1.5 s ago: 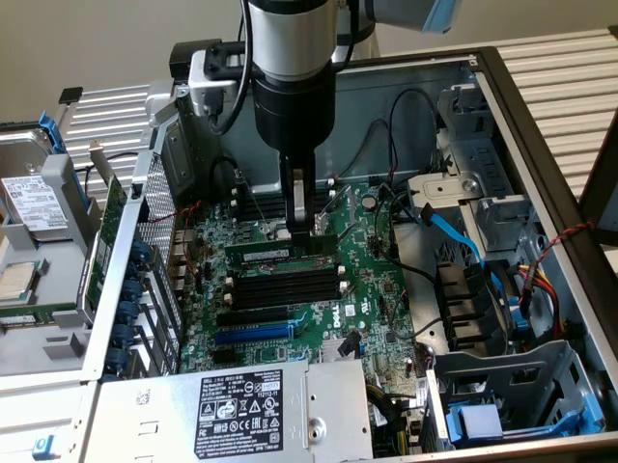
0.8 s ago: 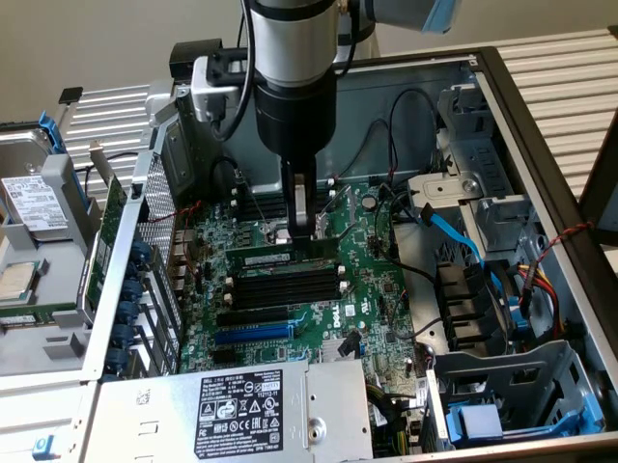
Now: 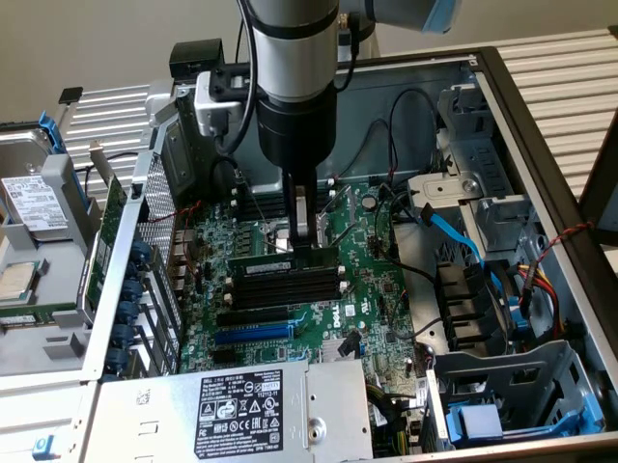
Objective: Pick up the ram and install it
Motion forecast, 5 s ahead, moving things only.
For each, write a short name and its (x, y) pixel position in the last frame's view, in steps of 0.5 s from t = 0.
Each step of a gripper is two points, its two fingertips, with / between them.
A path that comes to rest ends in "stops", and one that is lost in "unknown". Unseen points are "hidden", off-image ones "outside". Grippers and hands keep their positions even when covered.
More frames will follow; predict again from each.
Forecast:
green RAM stick: (284, 263) (284, 266) (284, 268) (284, 270) (284, 272) (284, 273) (284, 275) stops
black robot gripper: (303, 259)/(302, 255) (303, 262)/(302, 257) (303, 264)/(302, 259) (303, 266)/(302, 261) (303, 268)/(302, 263) (303, 270)/(302, 265) (303, 271)/(302, 266) stops

